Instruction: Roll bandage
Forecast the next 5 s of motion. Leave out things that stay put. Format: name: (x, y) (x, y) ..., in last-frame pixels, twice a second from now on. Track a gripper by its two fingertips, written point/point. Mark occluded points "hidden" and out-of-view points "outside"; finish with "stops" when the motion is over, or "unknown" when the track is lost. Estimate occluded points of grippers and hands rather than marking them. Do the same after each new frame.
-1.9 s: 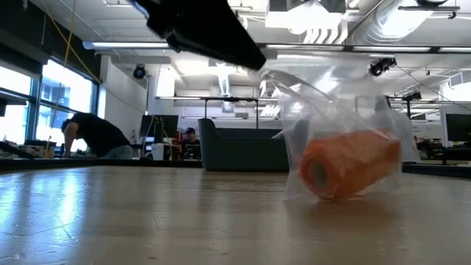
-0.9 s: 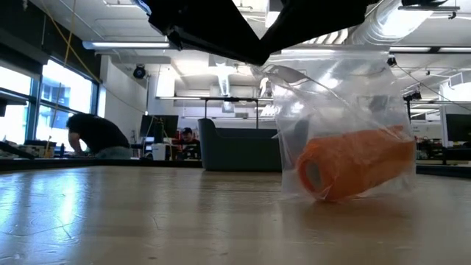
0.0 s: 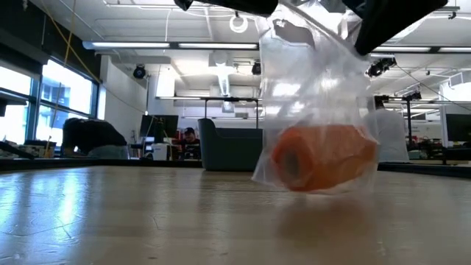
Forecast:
orange bandage roll: (324, 158) (324, 160) (343, 160) (297, 124) (250, 87) (231, 97) (230, 130) hidden hidden hidden hidden
clear zip bag with bandage: (316, 105) (317, 103) (334, 102) (296, 84) (258, 67) (241, 88) (245, 127) (271, 134) (275, 138) (273, 138) (270, 137)
teal plastic bin: (254, 146) (254, 146) (254, 146) (254, 146) (254, 146) (254, 146) (257, 146) (270, 146) stops
robot's left gripper: (273, 6)/(273, 6) (270, 15)/(271, 15) (270, 16)/(270, 16) (208, 52)/(213, 51) (116, 85)/(126, 84) (115, 94)/(123, 92) (113, 92)/(121, 89) (120, 95)/(129, 91) (129, 100)/(139, 97) (229, 114)/(233, 115) (222, 129)/(222, 129)
robot's right gripper: (357, 56)/(357, 56) outside/(341, 5) (339, 43)/(322, 48) (306, 73)/(306, 73) (245, 29)/(245, 29) (258, 80)/(258, 80) (256, 117)/(256, 117) (267, 106)/(268, 106) (286, 110)/(295, 111) (313, 50)/(317, 57) (312, 45)/(314, 58)

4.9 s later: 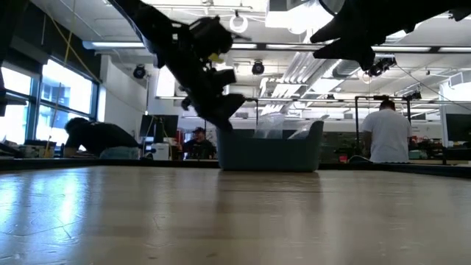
robot's left gripper: (232, 126)/(232, 126) (206, 114)/(206, 114) (129, 79)/(129, 79) (118, 65)/(118, 65) (124, 61)/(124, 61) (124, 65)/(124, 64) (124, 65)/(124, 64) (124, 65)/(124, 65) (124, 64)/(124, 63) (124, 62)/(124, 62) (128, 67)/(128, 67)
robot's right gripper: (311, 40)/(313, 53) (335, 82)/(338, 88) (392, 96)/(381, 100) (401, 31)/(401, 31) (401, 43)/(401, 43) (393, 48)/(393, 48) (373, 62)/(373, 62) (365, 71)/(365, 71) stops

